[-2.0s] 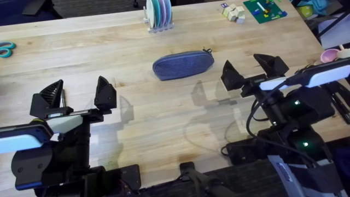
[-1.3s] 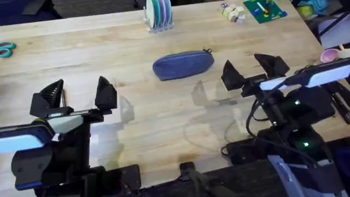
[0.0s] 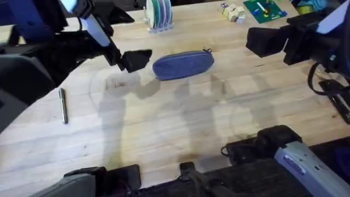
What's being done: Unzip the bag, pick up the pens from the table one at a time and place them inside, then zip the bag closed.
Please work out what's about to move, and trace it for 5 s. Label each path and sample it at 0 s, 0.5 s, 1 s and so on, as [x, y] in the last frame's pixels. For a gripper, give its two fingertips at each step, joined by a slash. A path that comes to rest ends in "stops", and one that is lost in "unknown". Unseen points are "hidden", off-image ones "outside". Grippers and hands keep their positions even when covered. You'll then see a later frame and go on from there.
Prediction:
robot's left gripper: [135, 21]/[152, 48] [157, 49]/[166, 71] [163, 56]/[171, 77] [164, 56]/[171, 76] [169, 63]/[169, 63] stops
robot's right gripper: [253, 26]/[289, 17] [253, 26]/[289, 17] [253, 26]/[289, 17] [253, 27]/[289, 18] [252, 27]/[289, 18] [234, 30]/[264, 26] [209, 42]/[231, 40] [200, 45]/[218, 48] [206, 49]/[211, 50] [209, 47]/[209, 47] [195, 45]/[196, 45]

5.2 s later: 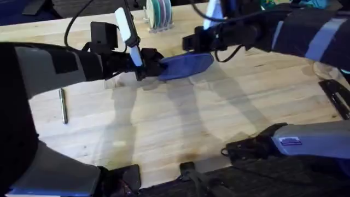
robot's left gripper: [169, 63]/[169, 63] [167, 63]/[168, 63] [168, 63]/[168, 63] [164, 52]/[172, 74] [157, 49]/[166, 71] [140, 37]/[152, 59] [138, 36]/[150, 59] [138, 36]/[150, 59] [138, 36]/[150, 59] [138, 36]/[150, 59] [119, 33]/[137, 55]
robot's right gripper: [185, 46]/[185, 46] [152, 57]/[153, 57] [166, 55]/[187, 47] [177, 51]/[197, 33] [193, 53]/[200, 20] [197, 41]/[197, 32] [190, 52]/[190, 52] [183, 56]/[183, 56] [180, 67]/[180, 62] [181, 75]/[178, 52] [182, 68]/[181, 42]

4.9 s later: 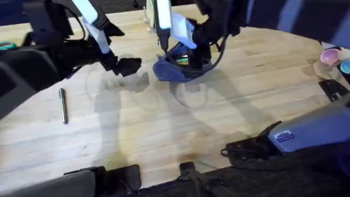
silver pen: [63, 106] [63, 106] [63, 106] [63, 106] [63, 106] [64, 105] [65, 103] [77, 90] [108, 59] [139, 53] [172, 52]
robot's left gripper: [125, 34]/[141, 56] [96, 49]/[122, 62] [52, 81]/[84, 80] [33, 95]/[67, 88] [38, 99]/[69, 92] [53, 109]/[79, 101] [65, 103]/[67, 103] [71, 94]/[71, 94] [104, 59]/[104, 59] [160, 33]/[160, 33] [201, 31]/[201, 31]
robot's right gripper: [182, 71]/[180, 46] [180, 58]/[187, 30] [184, 49]/[196, 21] [184, 48]/[196, 21] [184, 48]/[196, 21] [184, 48]/[196, 21] [184, 48]/[196, 21] [184, 47]/[197, 19] [198, 44]/[214, 9] [209, 58]/[227, 25] [220, 57]/[242, 21]

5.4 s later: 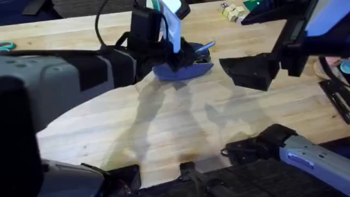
silver pen: [197, 51] [187, 60] stops
robot's left gripper: [197, 52]/[197, 52] [185, 59]/[188, 62] [180, 46]/[197, 62] [151, 18]/[174, 36] [124, 32]/[147, 45] [123, 33]/[145, 48] [112, 38]/[132, 57] [119, 48]/[132, 69] [124, 55]/[135, 74] stops
robot's right gripper: [220, 57]/[242, 21] [220, 57]/[242, 21] [220, 58]/[242, 21] [220, 58]/[242, 21] [220, 58]/[242, 21] [216, 58]/[237, 24] [201, 56]/[219, 29] [188, 55]/[205, 33] [159, 49]/[176, 27] [145, 52]/[162, 34] [142, 55]/[158, 38]

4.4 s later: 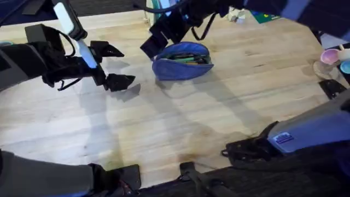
robot's left gripper: [124, 55]/[135, 74] [124, 55]/[135, 74] [124, 55]/[135, 74] [124, 55]/[135, 74] [124, 55]/[135, 74] [124, 55]/[135, 74] [125, 56]/[136, 75] [138, 50]/[147, 72] [153, 48]/[160, 70] [159, 51]/[164, 67] [161, 59]/[161, 59]
robot's right gripper: [146, 48]/[163, 30] [143, 53]/[158, 36] [145, 66]/[159, 51] [138, 68]/[151, 54] [143, 67]/[153, 56] [148, 61]/[148, 61] [149, 50]/[149, 50] stops

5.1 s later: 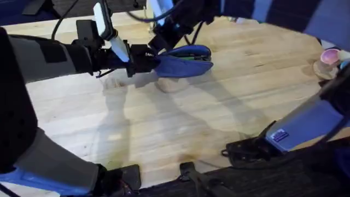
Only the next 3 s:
robot's left gripper: [161, 59]/[161, 59] [161, 58]/[161, 58] [162, 59]/[163, 59] [164, 59]/[164, 59] [164, 60]/[164, 60] [163, 59]/[163, 59] [158, 49]/[165, 69]
robot's right gripper: [154, 46]/[154, 46] [179, 42]/[180, 41] [210, 35]/[210, 35] [223, 39]/[223, 39] [223, 51]/[223, 51] [224, 41]/[247, 36] [226, 44]/[250, 35]

